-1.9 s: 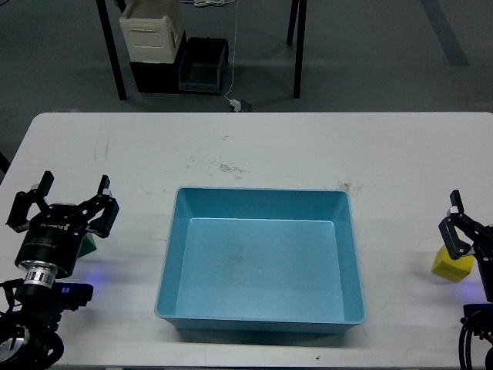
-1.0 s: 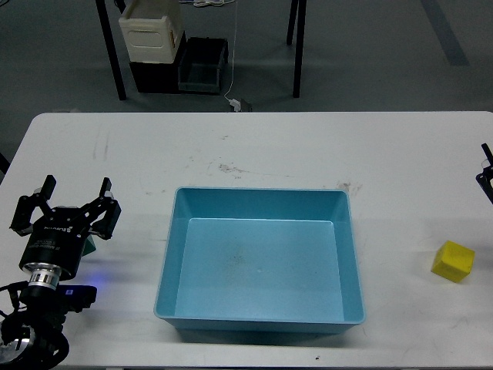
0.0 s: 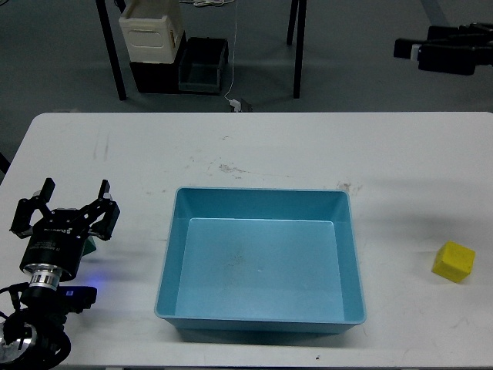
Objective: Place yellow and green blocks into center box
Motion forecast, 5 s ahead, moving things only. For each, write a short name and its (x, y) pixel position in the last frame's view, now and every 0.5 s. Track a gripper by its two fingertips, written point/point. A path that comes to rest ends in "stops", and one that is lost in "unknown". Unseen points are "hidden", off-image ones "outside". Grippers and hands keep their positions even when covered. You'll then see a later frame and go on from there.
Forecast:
yellow block: (454, 261) (454, 261) (454, 261) (454, 261) (454, 261) (453, 262) (450, 188) (360, 117) (276, 213) (285, 263) (285, 264)
left gripper: (50, 180)/(106, 182) (50, 182)/(105, 183) (49, 183)/(105, 184) (49, 184)/(105, 185) (49, 184)/(105, 185) (49, 184)/(105, 185) (49, 185)/(104, 186) (48, 183)/(103, 184) (34, 174)/(92, 174) (8, 155)/(68, 154) (3, 103)/(39, 100)
right gripper: (397, 48)/(431, 33) (420, 131)/(449, 107) (444, 215)/(468, 181) (450, 263)/(470, 224) (443, 271)/(463, 233) (440, 271)/(457, 242) (435, 195)/(457, 171) (344, 127)/(369, 97) (267, 227)/(280, 195) (273, 270)/(280, 242) (224, 132)/(247, 111)

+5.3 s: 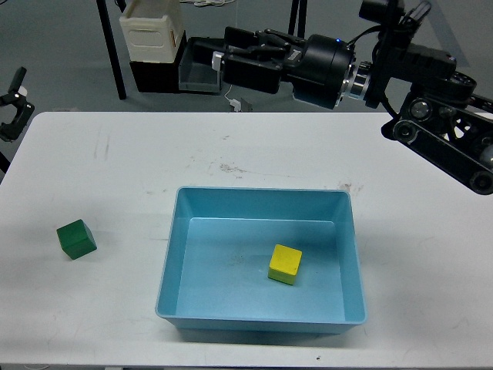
green block: (77, 240) (77, 240) (77, 240) (76, 241) (73, 243) (72, 244) (73, 243) (75, 244) (78, 238) (108, 208) (180, 191)
left gripper: (0, 74)/(22, 69) (42, 56)/(51, 38) (71, 123)/(89, 130) (81, 190)/(107, 224) (71, 211)/(97, 242) (65, 224)/(90, 253) (64, 229)/(84, 254) (66, 232)/(84, 253) (74, 223)/(94, 241) (105, 190)/(125, 211) (183, 172)/(196, 200)
right gripper: (196, 52)/(228, 35) (336, 10)/(385, 1) (428, 74)/(469, 66) (470, 135)/(491, 129) (477, 146)/(491, 141) (481, 153)/(491, 148) (481, 154)/(491, 149) (481, 156)/(491, 151) (481, 158)/(491, 153) (481, 160)/(491, 155) (479, 164)/(491, 160)

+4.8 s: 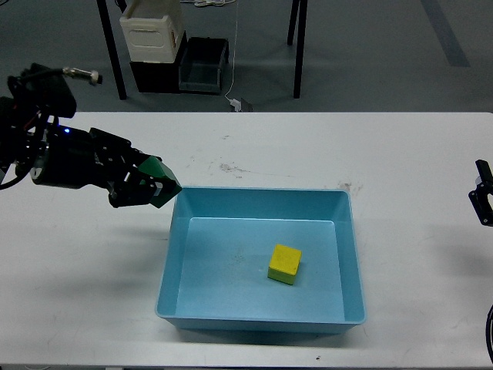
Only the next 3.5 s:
green block: (158, 182) (198, 206) (228, 230) (235, 238) (246, 250) (252, 257) stops
left gripper: (158, 162)/(175, 187) (204, 188)/(214, 217) (238, 215)/(242, 243) (243, 212)/(249, 245) (251, 209)/(258, 246) (264, 138)/(293, 164) (45, 2)/(112, 32) (30, 58)/(96, 84)
right gripper: (481, 162)/(491, 157) (478, 166)/(491, 161) (475, 169)/(491, 163) (475, 167)/(491, 161) (474, 166)/(491, 160) (467, 141)/(491, 131) (432, 86)/(491, 63) (415, 118)/(480, 98)

